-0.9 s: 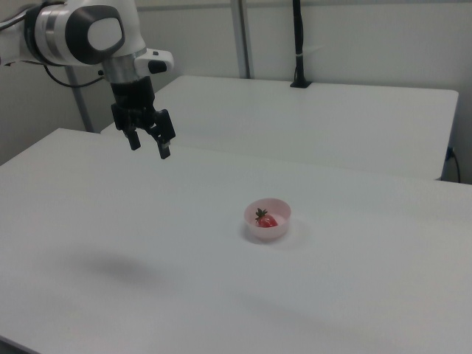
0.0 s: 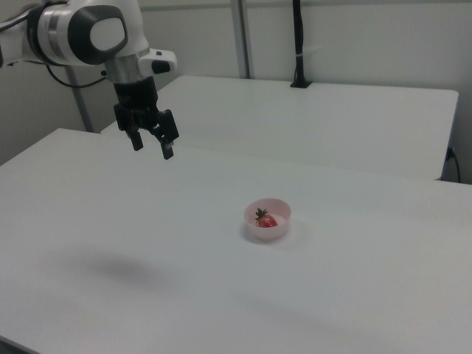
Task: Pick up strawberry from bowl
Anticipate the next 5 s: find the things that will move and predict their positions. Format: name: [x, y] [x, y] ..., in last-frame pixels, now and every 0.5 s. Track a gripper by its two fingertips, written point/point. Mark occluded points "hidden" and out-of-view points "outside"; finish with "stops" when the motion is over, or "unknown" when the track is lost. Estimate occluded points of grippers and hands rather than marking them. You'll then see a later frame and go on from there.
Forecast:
red strawberry: [266, 220] [266, 220] [266, 220] [264, 219] [263, 219] [263, 214] [263, 206] [298, 203] [343, 201] [351, 211] [355, 218]
gripper: [169, 157]/[142, 149] [224, 166]/[196, 159] [269, 203]/[243, 198] [288, 211]/[261, 208] [282, 223]/[254, 220] [275, 225]/[261, 224] [275, 212]/[261, 211] [299, 189]/[285, 185] [356, 202]/[343, 197] [366, 211]/[341, 201] [345, 181]/[318, 167]

